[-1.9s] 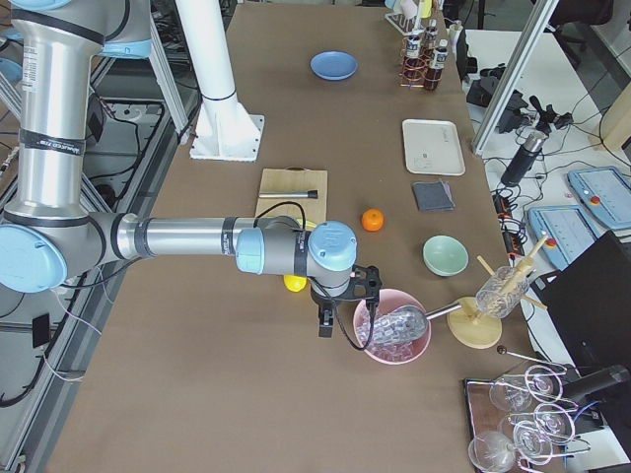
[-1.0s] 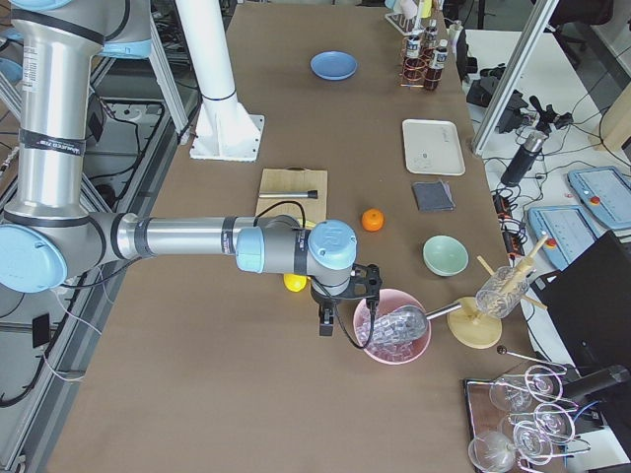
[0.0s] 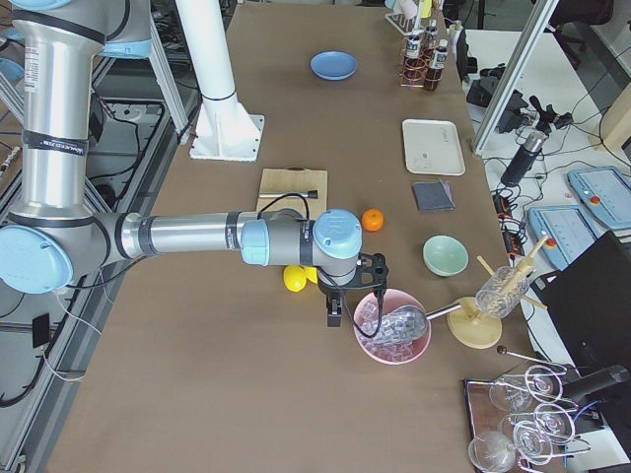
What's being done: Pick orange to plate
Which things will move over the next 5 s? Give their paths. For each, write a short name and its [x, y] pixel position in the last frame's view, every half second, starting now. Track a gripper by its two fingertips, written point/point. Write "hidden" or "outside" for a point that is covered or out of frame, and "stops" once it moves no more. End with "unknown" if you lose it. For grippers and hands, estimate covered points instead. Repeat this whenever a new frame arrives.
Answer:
blue plate: [333, 65] [333, 65] [333, 65] [333, 65] [333, 65] [336, 65] [340, 65] [344, 64] [351, 73] [350, 102] [348, 128]
robot's left gripper: outside outside [356, 4]/[352, 10] [346, 31]/[342, 36] [340, 44]/[337, 49] [337, 50]/[334, 54] [335, 55]/[333, 57] [338, 54]/[337, 55] [353, 61]/[353, 61] [351, 100]/[351, 100] [341, 123]/[341, 123]
robot's right gripper: [334, 283]/[334, 317] [351, 262]/[357, 295] [362, 227]/[364, 256] [363, 203]/[363, 227] stops

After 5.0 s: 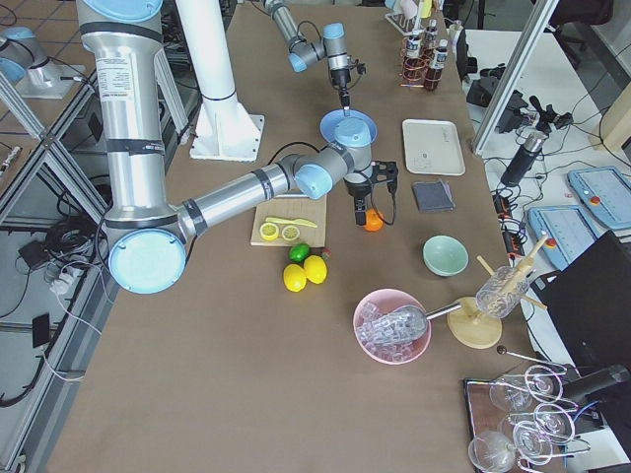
orange: [372, 220] [372, 220] [372, 220] [372, 220] [372, 220] [372, 220] [372, 220] [372, 220] [372, 220] [372, 206] [372, 187]
robot's left gripper: [341, 123]/[342, 123] [346, 120]/[347, 122] [359, 80]/[360, 85] [362, 28]/[358, 32] outside/[353, 0] outside stops
robot's right gripper: [362, 199]/[362, 223] [362, 199]/[362, 223] [362, 199]/[362, 223] [362, 200]/[362, 224] [362, 201]/[362, 225] [363, 205]/[363, 229] [375, 201]/[375, 222] [379, 202]/[379, 223] [375, 208]/[376, 229] [372, 210]/[373, 229] [373, 201]/[374, 217]

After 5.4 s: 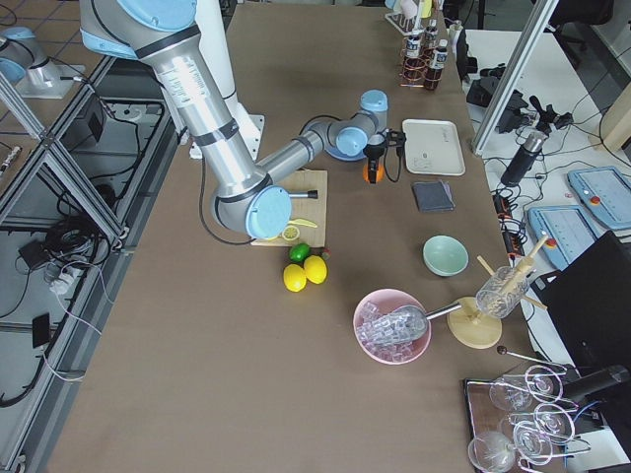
orange: [373, 172] [363, 158] [353, 143] [348, 136] stops
robot's right gripper: [374, 169]/[372, 184] [361, 137]/[355, 149] [351, 133]/[345, 145] [351, 131]/[343, 144] [361, 117]/[354, 132] [382, 125]/[379, 142] [385, 190]/[391, 213] [357, 260]/[364, 289] [322, 303]/[321, 338] [316, 310]/[314, 346] [322, 311]/[322, 347]

